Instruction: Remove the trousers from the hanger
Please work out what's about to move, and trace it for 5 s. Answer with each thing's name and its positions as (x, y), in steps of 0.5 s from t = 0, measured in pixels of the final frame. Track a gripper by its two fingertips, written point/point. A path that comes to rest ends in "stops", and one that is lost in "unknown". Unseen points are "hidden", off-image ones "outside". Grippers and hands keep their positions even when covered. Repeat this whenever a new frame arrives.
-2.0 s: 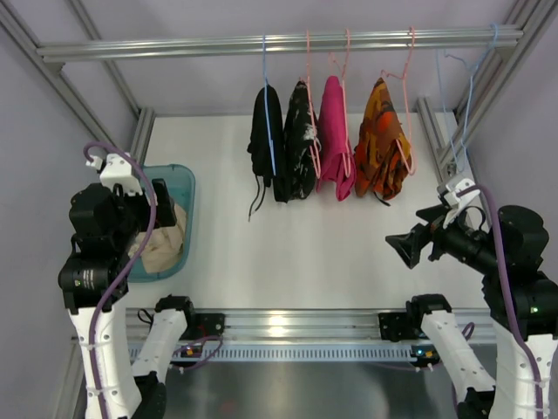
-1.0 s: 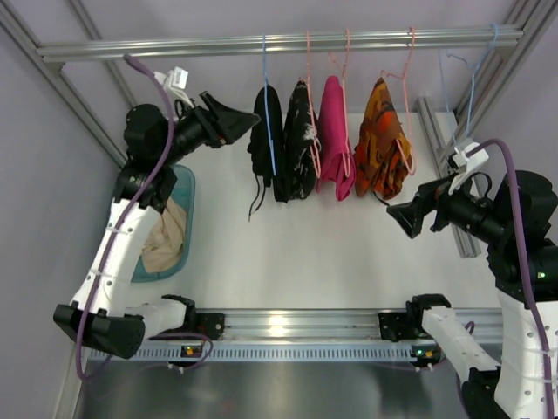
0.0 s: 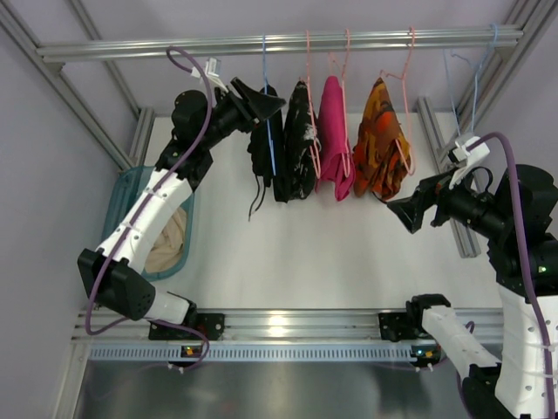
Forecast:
black trousers: (268, 144) (268, 144) (268, 136) (264, 129) (262, 136) (262, 142) (248, 140) (255, 159) (245, 204) (241, 246) (241, 247)
blue wire hanger: (268, 109) (268, 109) (266, 106) (261, 105) (254, 125) (250, 140) (239, 141) (239, 149) (241, 168) (255, 218) (255, 224)
robot's left gripper: (277, 106)/(285, 100) (281, 117)/(284, 115) (282, 113)/(282, 113) (275, 107)/(275, 107) (273, 144)/(274, 144) (263, 148)/(263, 148) (253, 155)/(254, 155) (254, 161)/(254, 161) (245, 157)/(253, 160) (211, 161)/(228, 170) (210, 185)/(233, 197)
robot's right gripper: (389, 201)/(419, 183) (389, 201)/(419, 183) (388, 200)/(418, 182) (383, 178)/(412, 159) (354, 154)/(378, 137) (282, 117)/(302, 105) (228, 132)/(250, 123) (225, 133)/(231, 131) (222, 138)/(225, 137) (233, 119)/(233, 119) (273, 168)/(283, 161)

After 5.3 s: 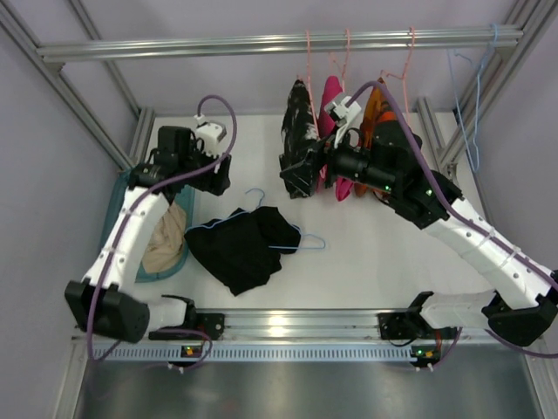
black trousers: (241, 247) (241, 246) (241, 245) (241, 242) (244, 230) (251, 219) (249, 218) (256, 214) (256, 195) (257, 176) (261, 168)
blue wire hanger: (255, 228) (255, 224) (253, 219) (254, 211) (259, 193) (266, 177) (265, 187) (265, 178) (265, 145) (266, 112) (266, 102)
robot's left gripper: (208, 174)/(229, 185) (221, 198)/(236, 213) (227, 209)/(237, 219) (229, 198)/(229, 198) (218, 173)/(218, 173) (228, 158)/(228, 158) (241, 158)/(241, 158) (235, 141)/(243, 156) (197, 140)/(223, 163) (223, 168)/(241, 191) (254, 195)/(265, 221)
robot's right gripper: (281, 172)/(300, 154) (284, 177)/(304, 157) (285, 175)/(305, 156) (287, 173)/(307, 155) (289, 173)/(308, 154) (276, 200)/(278, 171) (259, 195)/(256, 189) (254, 193)/(254, 193) (254, 133)/(254, 133) (248, 110)/(248, 110) (248, 106)/(248, 106)

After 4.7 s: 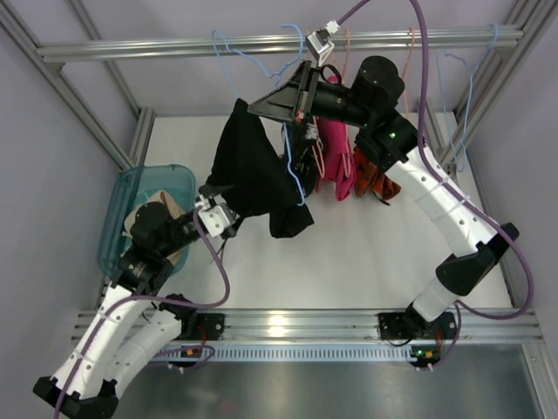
black trousers: (257, 171) (264, 166) (265, 163) (262, 160) (254, 152) (245, 137) (192, 113) (149, 125) (159, 117) (126, 160) (119, 163)
blue wire hanger: (266, 103) (265, 102) (265, 100) (264, 100) (269, 120) (280, 150) (274, 154) (272, 157) (272, 157) (270, 159) (266, 158)
robot's left gripper: (238, 185)/(251, 210) (265, 190)/(278, 220) (256, 173)/(277, 196) (265, 173)/(265, 173) (250, 148)/(250, 148) (216, 91)/(216, 91) (111, 30)/(111, 30) outside outside outside outside
robot's right gripper: (248, 107)/(248, 107) (247, 106)/(248, 106) (248, 103)/(248, 103) (247, 106)/(247, 106) (264, 116)/(264, 116) (265, 145)/(265, 145) (266, 154)/(266, 154) (263, 161)/(263, 161) (264, 161)/(264, 161) (261, 164)/(261, 164) (255, 164)/(255, 164)

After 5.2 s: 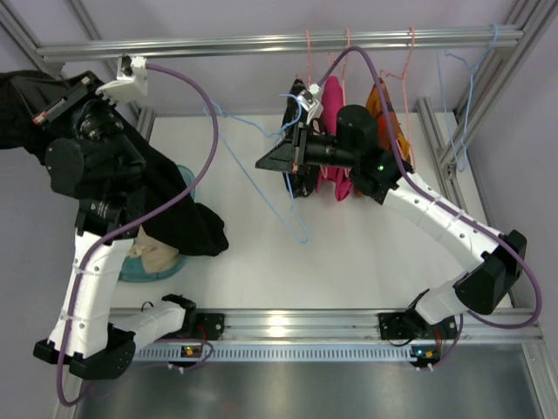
black trousers: (118, 161) (134, 207) (155, 228) (158, 229) (157, 231) (156, 231) (154, 231) (155, 227) (157, 228) (163, 234) (166, 232)
blue wire hanger: (264, 157) (265, 157) (265, 157) (271, 154) (288, 144) (303, 138) (304, 142) (303, 142) (301, 143) (307, 143) (331, 146)
robot's left gripper: (19, 79)/(20, 80) (70, 171)/(70, 171) (92, 212)/(96, 216) (112, 185)/(139, 208) (206, 200)/(212, 230) (223, 230)/(218, 257) (214, 244)/(210, 258) (215, 199)/(215, 200) (112, 186)/(112, 186) (129, 232)/(147, 245) (127, 164)/(161, 186)
robot's right gripper: (255, 164)/(255, 164) (256, 164)/(256, 164) (256, 165)/(256, 165) (257, 166)/(257, 166) (275, 166)/(275, 166) (300, 151)/(300, 151) (299, 157)/(299, 157) (300, 156)/(300, 156) (297, 157)/(297, 157) (297, 158)/(297, 158) (333, 169)/(333, 169)

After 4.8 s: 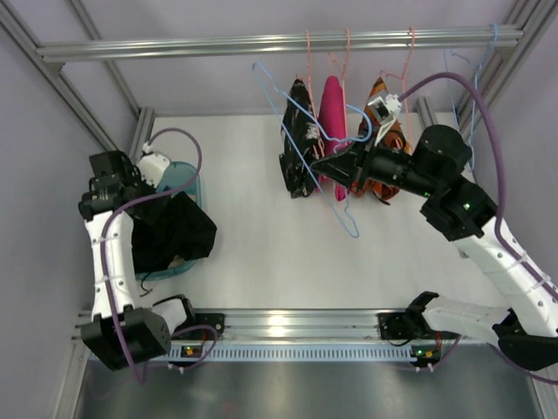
blue wire hanger: (317, 143) (353, 150) (315, 164) (305, 172) (305, 183) (299, 182) (298, 187) (319, 181) (383, 148) (500, 156) (472, 142)
robot's left gripper: (123, 194)/(153, 213) (155, 126)/(187, 164) (188, 48)/(213, 99) (307, 145)/(303, 184) (299, 159)/(294, 183) (288, 172)/(288, 173) (269, 165)/(269, 166) (264, 141)/(275, 182) (221, 99)/(252, 137) (238, 96)/(268, 129) (238, 106)/(268, 138)
robot's right gripper: (312, 164)/(312, 164) (345, 174)/(345, 174) (311, 180)/(311, 180) (298, 182)/(298, 182) (298, 198)/(298, 198) (298, 211)/(306, 194) (314, 207)/(314, 206) (335, 204)/(335, 204) (397, 189)/(397, 189) (490, 203)/(490, 203) (463, 174)/(463, 174)

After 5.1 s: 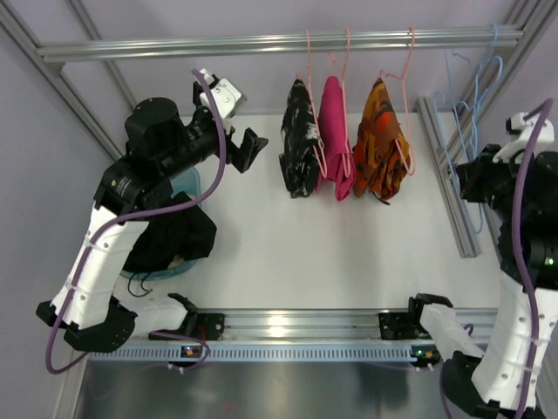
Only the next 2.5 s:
blue wire hanger: (466, 140) (466, 96) (472, 92) (479, 94) (471, 92) (472, 94)
robot's left gripper: (237, 108)/(266, 140) (232, 116)/(262, 145) (229, 118)/(259, 147) (228, 120)/(258, 148) (215, 137)/(246, 155) (177, 171)/(210, 186)
robot's right gripper: (461, 167)/(461, 167) (461, 116)/(461, 116) (469, 116)/(469, 116) (474, 120)/(487, 119) (458, 122)/(499, 119) (422, 181)/(461, 162)

